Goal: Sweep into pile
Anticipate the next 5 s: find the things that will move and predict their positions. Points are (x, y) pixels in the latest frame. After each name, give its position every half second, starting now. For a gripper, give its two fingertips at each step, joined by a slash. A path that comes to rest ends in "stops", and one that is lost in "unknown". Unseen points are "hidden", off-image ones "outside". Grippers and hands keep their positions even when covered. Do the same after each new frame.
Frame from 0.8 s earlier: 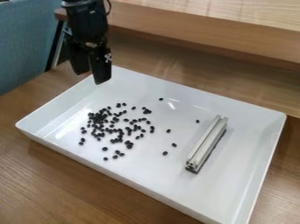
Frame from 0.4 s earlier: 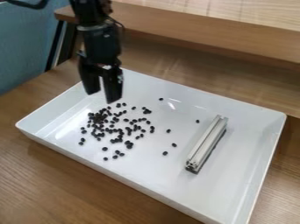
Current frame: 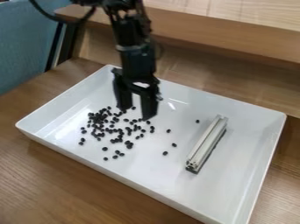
silver aluminum bar: (207, 144) (207, 144) (207, 144) (207, 144) (207, 144) (206, 147) (192, 153) (170, 150) (143, 132) (112, 123) (97, 119)
black beans: (116, 127) (116, 127) (116, 127) (116, 127) (116, 127) (116, 127) (116, 127) (116, 127) (113, 125) (102, 121) (93, 119)
black robot gripper: (125, 109)/(149, 118) (160, 112)/(186, 121) (184, 120)/(212, 128) (191, 133)/(222, 144) (197, 143)/(224, 154) (197, 147)/(214, 157) (183, 152)/(199, 163) (163, 147)/(177, 158) (137, 130)/(150, 140) (106, 121)/(118, 130) (90, 117)/(103, 126)

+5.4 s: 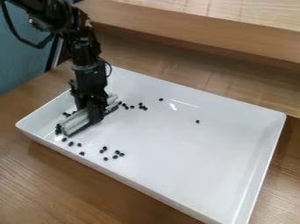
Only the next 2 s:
silver aluminum bar: (89, 116) (92, 112) (94, 112) (95, 116) (96, 119)
black robot gripper: (82, 115)/(96, 123) (85, 112)/(98, 120) (87, 108)/(102, 115) (88, 101)/(106, 109) (89, 94)/(111, 102)

